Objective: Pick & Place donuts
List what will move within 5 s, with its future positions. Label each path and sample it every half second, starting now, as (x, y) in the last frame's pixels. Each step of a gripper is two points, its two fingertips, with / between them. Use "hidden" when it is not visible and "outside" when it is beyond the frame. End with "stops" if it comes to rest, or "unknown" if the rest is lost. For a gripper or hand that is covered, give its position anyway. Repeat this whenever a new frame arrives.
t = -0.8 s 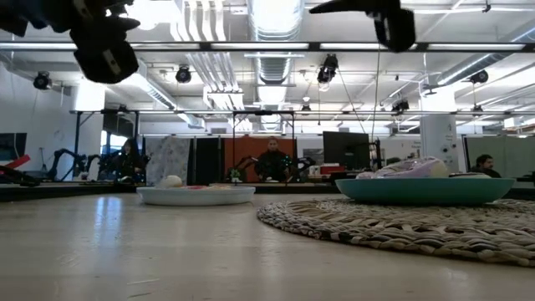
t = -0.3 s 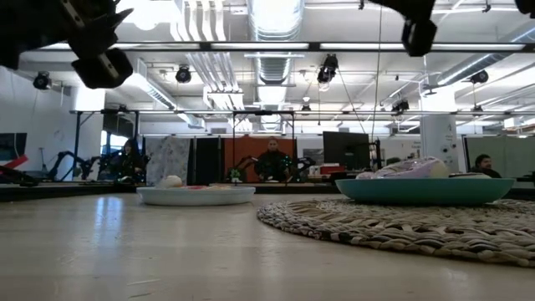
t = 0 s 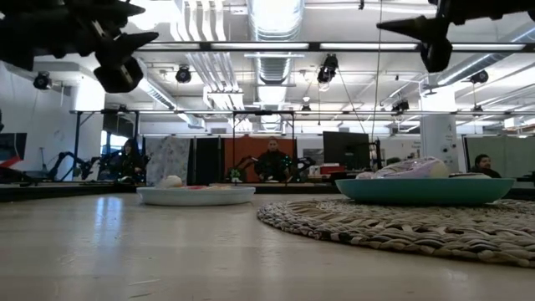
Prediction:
robot's left gripper: (153, 28)/(145, 10) (162, 44)/(154, 29) (159, 72)/(153, 58) (117, 82)/(106, 67) (97, 45)/(80, 28) (76, 36)/(55, 16) (76, 36)/(54, 16) (129, 80)/(120, 74) (128, 84)/(119, 77) stops
robot's right gripper: (375, 0)/(374, 24) (394, 47)/(393, 65) (399, 82)/(401, 96) (400, 92)/(403, 104) (407, 119)/(412, 128) stops

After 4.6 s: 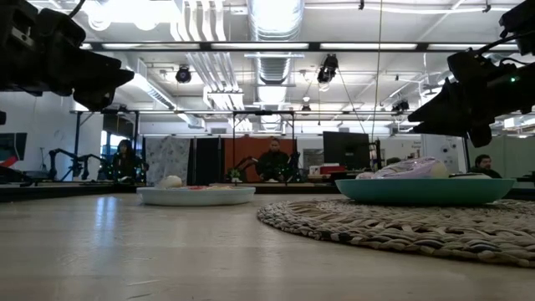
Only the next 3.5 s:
robot's right gripper: (407, 122)/(412, 130) (407, 121)/(412, 130) (407, 111)/(412, 121) (413, 84)/(410, 91) (445, 63)/(428, 71) (442, 77)/(426, 85) stops

